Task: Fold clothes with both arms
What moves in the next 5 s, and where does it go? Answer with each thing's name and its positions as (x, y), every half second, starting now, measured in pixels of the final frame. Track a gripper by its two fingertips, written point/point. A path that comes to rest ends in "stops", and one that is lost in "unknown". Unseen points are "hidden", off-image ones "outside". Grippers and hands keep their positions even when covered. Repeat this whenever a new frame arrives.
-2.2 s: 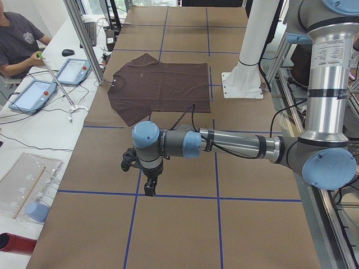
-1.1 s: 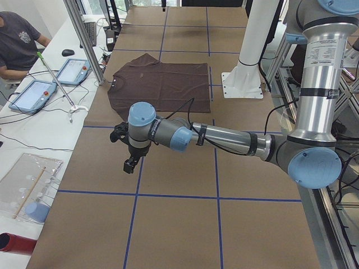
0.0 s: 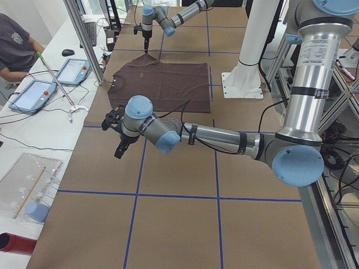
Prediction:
robot's left gripper: (119, 156)/(129, 140) (118, 154)/(128, 138) (118, 154)/(128, 139) (118, 154)/(128, 139) (118, 154)/(128, 138) (117, 153)/(127, 137) (112, 140)/(121, 125) (123, 120)/(128, 106) (129, 119)/(131, 107) (130, 125)/(131, 114) (130, 128)/(131, 118)
robot's right gripper: (147, 53)/(148, 48) (147, 57)/(148, 51) (147, 57)/(147, 54) (145, 56)/(145, 56) (141, 60)/(141, 60) (142, 65)/(142, 65) (142, 66)/(143, 62) (147, 51)/(149, 47) (149, 42)/(151, 38) stops

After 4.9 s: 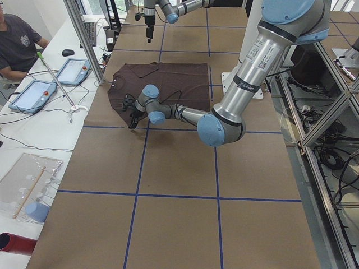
robot's left gripper: (130, 128)/(131, 117) (130, 127)/(131, 120) (130, 120)/(130, 119) (131, 100)/(131, 99) (136, 88)/(136, 88) (137, 88)/(137, 81) (150, 89)/(150, 78) (163, 89)/(164, 78) (166, 86)/(167, 74) (166, 84)/(168, 72) (166, 84)/(168, 72)
robot's right gripper: (150, 43)/(152, 40) (150, 44)/(152, 40) (150, 44)/(152, 40) (150, 44)/(152, 40) (151, 43)/(153, 39) (153, 44)/(155, 40) (162, 48)/(164, 44) (185, 58)/(187, 53) (199, 65)/(201, 59) (204, 67)/(205, 62) (205, 67)/(206, 64)

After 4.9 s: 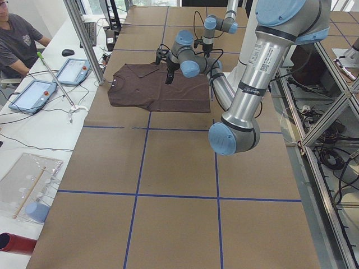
dark brown T-shirt: (160, 87) (160, 87) (160, 87) (160, 87) (161, 86) (161, 86) (161, 86) (167, 86) (174, 86) (180, 85) (175, 86)
robot's left gripper: (166, 84)/(168, 72) (166, 84)/(168, 72) (171, 92)/(171, 79) (197, 103)/(193, 92) (208, 112)/(203, 102) (208, 115)/(203, 106) (208, 114)/(204, 108) (206, 111)/(206, 110) (211, 101)/(210, 101) (229, 90)/(229, 90) (225, 86)/(225, 85)
robot's right gripper: (205, 67)/(206, 63) (206, 66)/(206, 65) (205, 64)/(205, 64) (205, 62)/(205, 62) (204, 60)/(204, 60) (204, 60)/(204, 60) (204, 60)/(204, 60) (203, 59)/(203, 59) (207, 55)/(207, 54) (219, 46)/(219, 46) (211, 44)/(211, 44)

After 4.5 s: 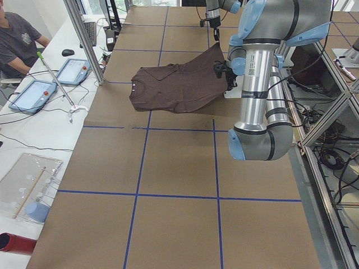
dark brown T-shirt: (180, 85) (175, 86) (170, 87) (167, 87) (164, 88) (162, 89) (162, 89) (162, 90) (162, 90) (162, 90) (168, 87)
robot's left gripper: (229, 91)/(229, 90) (226, 86)/(226, 86) (197, 84)/(197, 84) (170, 91)/(170, 91) (148, 103)/(148, 103) (142, 103)/(142, 103) (143, 103)/(142, 99) (145, 98)/(143, 87) (148, 92)/(145, 81) stops
robot's right gripper: (218, 46)/(219, 46) (212, 44)/(212, 44) (184, 44)/(184, 44) (160, 50)/(160, 50) (150, 56)/(150, 56) (147, 58)/(147, 58) (147, 59)/(148, 58) (161, 61)/(164, 57) (176, 66)/(178, 62) (178, 66)/(179, 65) (186, 61)/(186, 61)

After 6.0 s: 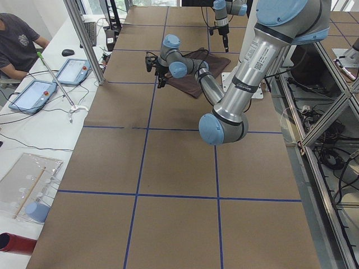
dark brown T-shirt: (196, 72) (196, 72) (196, 72) (196, 72) (196, 73) (195, 73) (188, 76) (179, 81) (170, 86) (169, 86) (167, 87)
robot's left gripper: (160, 88)/(157, 76) (193, 90)/(187, 81) (204, 96)/(198, 88) (202, 98)/(197, 92) (200, 98)/(197, 94) (197, 96)/(197, 96) (186, 96)/(186, 96) (159, 98)/(159, 98) (136, 95)/(136, 95) (126, 97)/(126, 92) (130, 96)/(129, 85)
robot's right gripper: (226, 52)/(226, 50) (206, 46)/(207, 44) (198, 43)/(200, 43) (197, 44)/(199, 43) (196, 44)/(199, 43) (196, 44)/(198, 43) (196, 43)/(198, 43) (195, 43)/(197, 42) (194, 42)/(196, 42) (192, 44)/(195, 43) (189, 50)/(191, 48)

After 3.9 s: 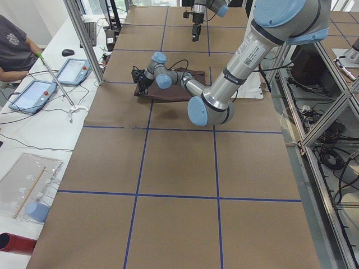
robot's left gripper: (139, 96)/(139, 95) (127, 97)/(127, 92) (129, 96)/(128, 86) (140, 91)/(139, 81) (149, 88)/(148, 78) (151, 89)/(150, 78) (151, 89)/(150, 78) (152, 88)/(151, 77) (153, 87)/(152, 76) stops
robot's right gripper: (194, 42)/(197, 42) (193, 43)/(195, 43) (189, 49)/(192, 47) (185, 59)/(186, 54) (186, 70)/(188, 62) (193, 77)/(194, 68) (195, 78)/(197, 69) (197, 78)/(198, 69) (197, 77)/(198, 67) (197, 73)/(198, 64) (196, 66)/(197, 57)

